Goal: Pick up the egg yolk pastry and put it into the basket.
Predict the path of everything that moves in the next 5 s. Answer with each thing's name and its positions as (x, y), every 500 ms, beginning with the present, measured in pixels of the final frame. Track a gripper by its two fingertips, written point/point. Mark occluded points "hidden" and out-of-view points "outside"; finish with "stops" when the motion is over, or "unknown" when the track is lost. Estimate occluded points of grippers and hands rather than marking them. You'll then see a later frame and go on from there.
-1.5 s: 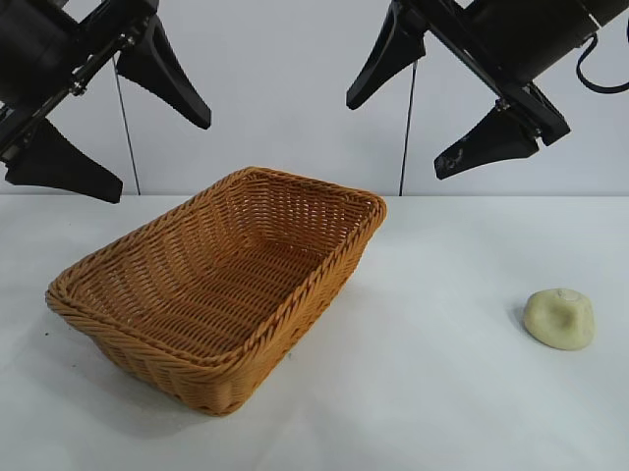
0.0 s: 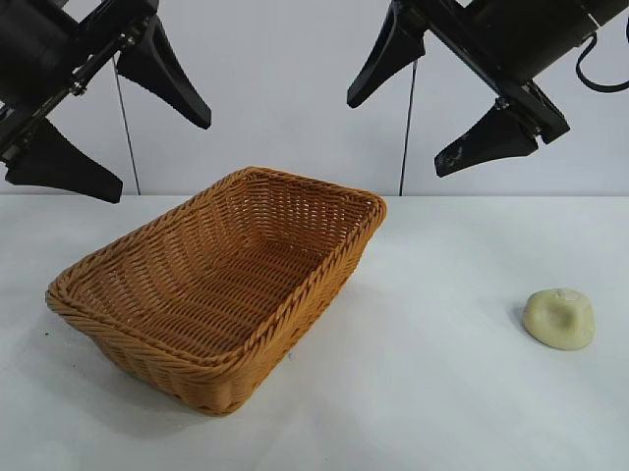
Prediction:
brown wicker basket: (218, 287) (218, 287) (218, 287) (218, 287) (218, 287) (218, 287) (218, 287) (233, 290) (247, 261) (289, 255) (311, 273)
left gripper: (207, 126)/(119, 198) (172, 127)/(60, 205) (137, 129)/(1, 212) (100, 194)/(0, 288) (119, 240)/(10, 340) (159, 304)/(57, 400) (178, 327)/(97, 410) (149, 340)/(133, 379) (136, 290)/(116, 312) (153, 271)/(118, 269) (171, 272)/(132, 258)

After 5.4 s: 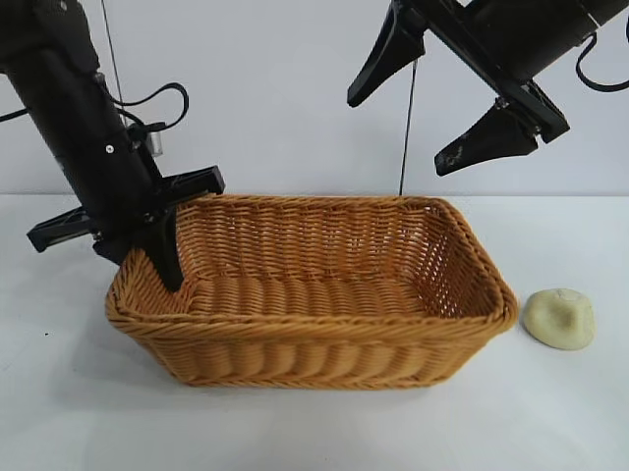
brown wicker basket: (312, 290) (312, 301) stops
left gripper: (175, 289)/(140, 275) (194, 296)/(131, 295) (216, 268)/(129, 289) (168, 222)/(86, 247) (72, 180)/(12, 195) (36, 161)/(0, 169) outside outside outside outside outside
right gripper: (351, 104)/(438, 171) (351, 104)/(438, 171) (351, 104)/(438, 171) (351, 104)/(438, 171) (351, 105)/(438, 172) (351, 105)/(438, 172) (350, 107)/(438, 175) (350, 107)/(438, 175) (351, 108)/(439, 176) (419, 122)/(521, 157) (511, 136)/(599, 152)

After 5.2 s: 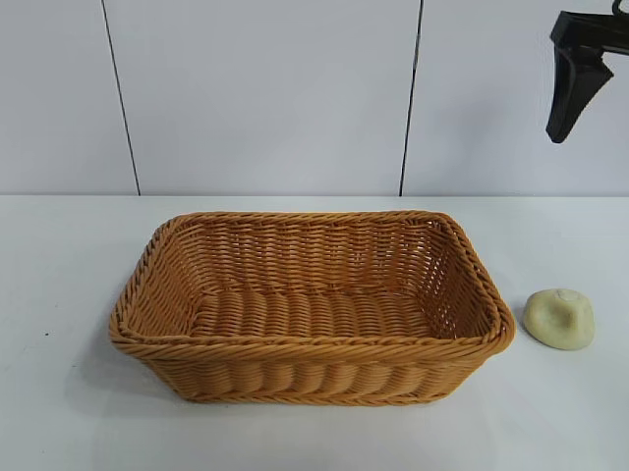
pale yellow egg yolk pastry: (559, 319) (559, 319) (559, 319) (563, 318) (575, 279) (593, 183) (452, 186) (300, 235) (294, 315) stops
right gripper: (555, 141)/(627, 155) (528, 238)/(626, 254) (517, 301)/(611, 316) (536, 309)/(601, 314) (563, 275)/(601, 265) (580, 179)/(620, 161) (438, 184)/(483, 169) (289, 234)/(329, 221) (279, 319)/(323, 307) (249, 302)/(348, 297) (274, 198)/(378, 186)

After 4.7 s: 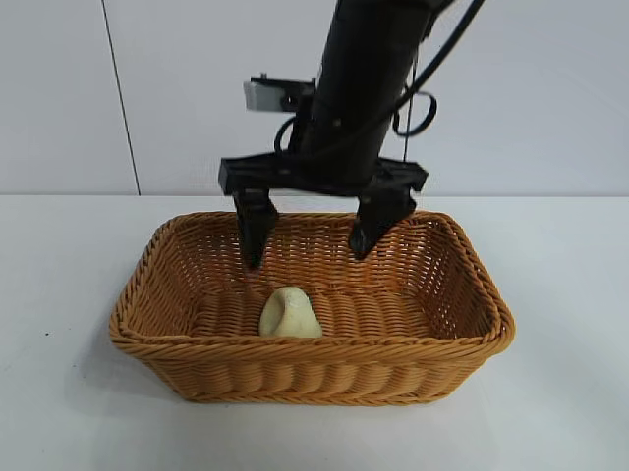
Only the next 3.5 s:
right gripper: (253, 268)/(358, 258) (294, 148)/(396, 135) (398, 153)/(488, 145) (502, 157)/(581, 156) (606, 188)/(627, 191) outside outside outside

